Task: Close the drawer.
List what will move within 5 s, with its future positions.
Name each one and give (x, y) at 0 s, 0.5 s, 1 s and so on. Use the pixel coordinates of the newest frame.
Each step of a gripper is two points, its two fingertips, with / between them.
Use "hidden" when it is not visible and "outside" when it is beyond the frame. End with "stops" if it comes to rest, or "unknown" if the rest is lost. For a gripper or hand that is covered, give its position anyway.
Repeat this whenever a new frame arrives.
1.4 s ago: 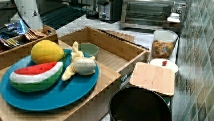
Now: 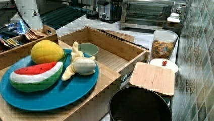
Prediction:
wooden drawer with black handle: (102, 52) (102, 52) (102, 52) (102, 52) (102, 52) (102, 52) (102, 52) (100, 53) (96, 56) (90, 60) (81, 67)
green bowl: (87, 52) (87, 52) (87, 52) (87, 52) (87, 52) (87, 52) (87, 52) (85, 53) (80, 56) (76, 59) hidden
black robot gripper: outside outside (127, 25)/(129, 25) (126, 29)/(128, 29) (124, 35)/(127, 36) (123, 40)/(125, 41) (124, 41)/(127, 42) (123, 42)/(126, 43) (119, 45)/(122, 46) (114, 48)/(117, 49) (106, 53)/(108, 54)

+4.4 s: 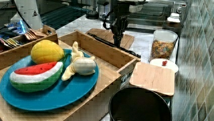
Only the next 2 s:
wooden drawer with black handle: (92, 59) (83, 65) (76, 70) (71, 74) (69, 76)
black robot gripper: (116, 47)/(118, 48) (107, 52)/(110, 53) (101, 56)/(103, 57) (97, 59)/(99, 60) (94, 60)/(97, 61)

